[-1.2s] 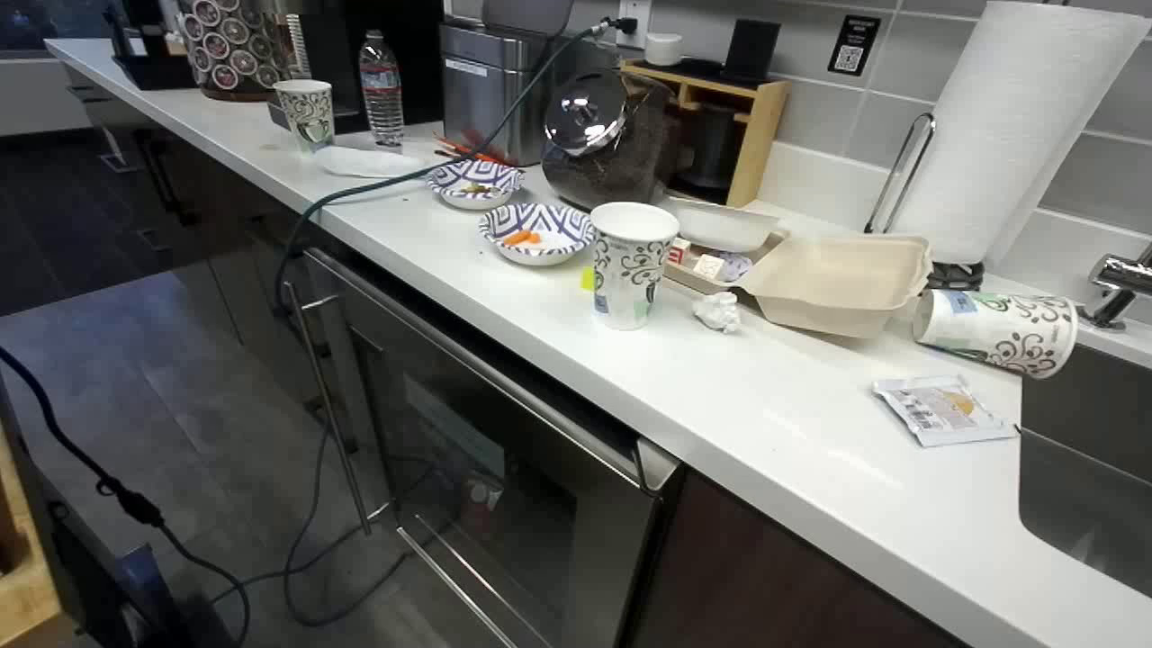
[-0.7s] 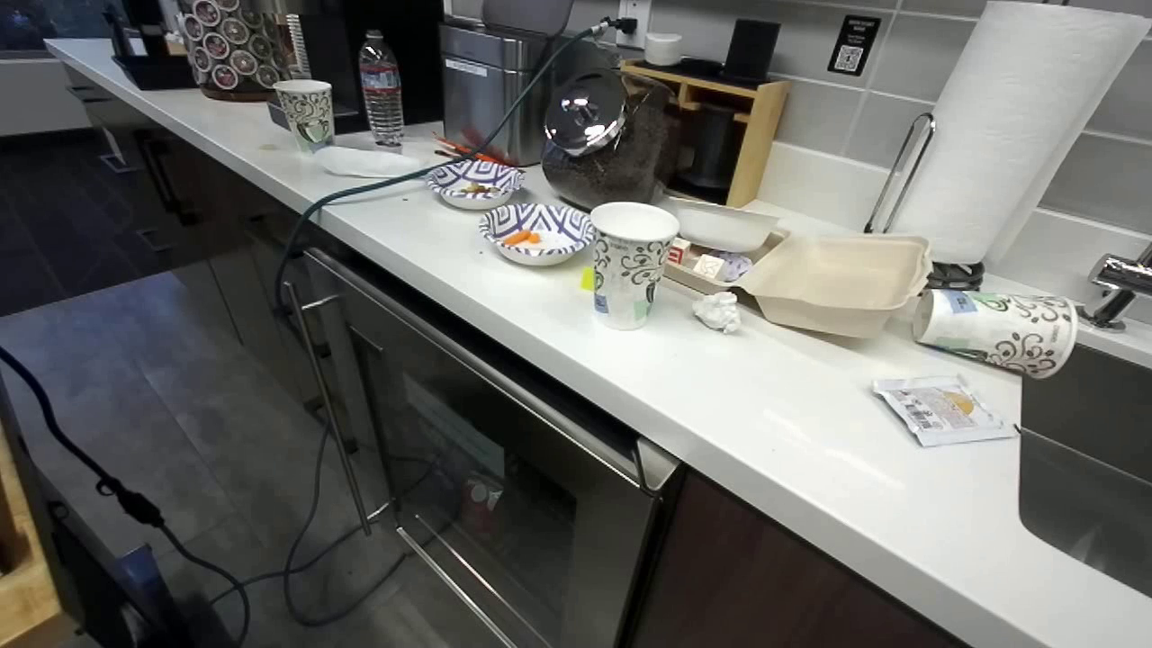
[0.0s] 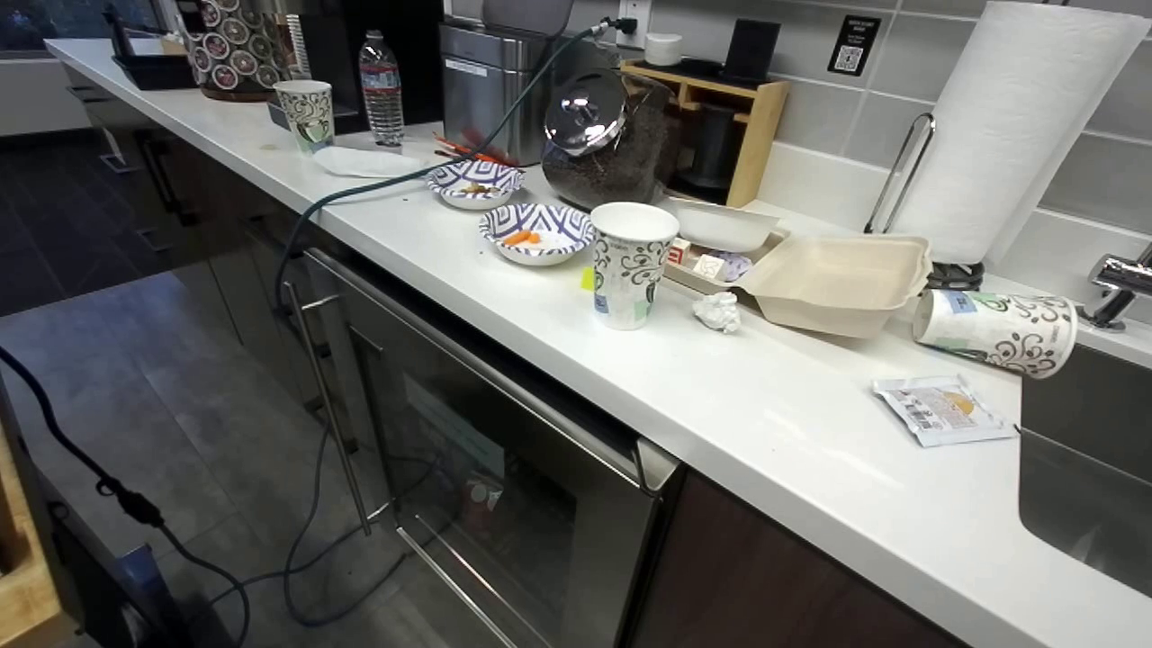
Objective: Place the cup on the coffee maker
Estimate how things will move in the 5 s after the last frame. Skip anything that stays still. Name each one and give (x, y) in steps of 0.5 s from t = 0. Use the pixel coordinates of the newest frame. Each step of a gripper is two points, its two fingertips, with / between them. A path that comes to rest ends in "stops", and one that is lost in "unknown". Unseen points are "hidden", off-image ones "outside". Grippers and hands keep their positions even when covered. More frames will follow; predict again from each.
patterned paper cup: (308, 115) (308, 115) (308, 115) (308, 115) (308, 116) (304, 108) (289, 79) (274, 51) (271, 44) (280, 54) (284, 59)
gripper: (200, 33)/(197, 13) (234, 42)/(240, 24) (266, 53)/(267, 29) (287, 107)/(285, 84) (301, 112)/(301, 96) (311, 103)/(311, 101) (298, 77)/(298, 77) (262, 13)/(261, 12) (271, 24)/(270, 23) (284, 49)/(283, 48) (287, 49)/(286, 48)

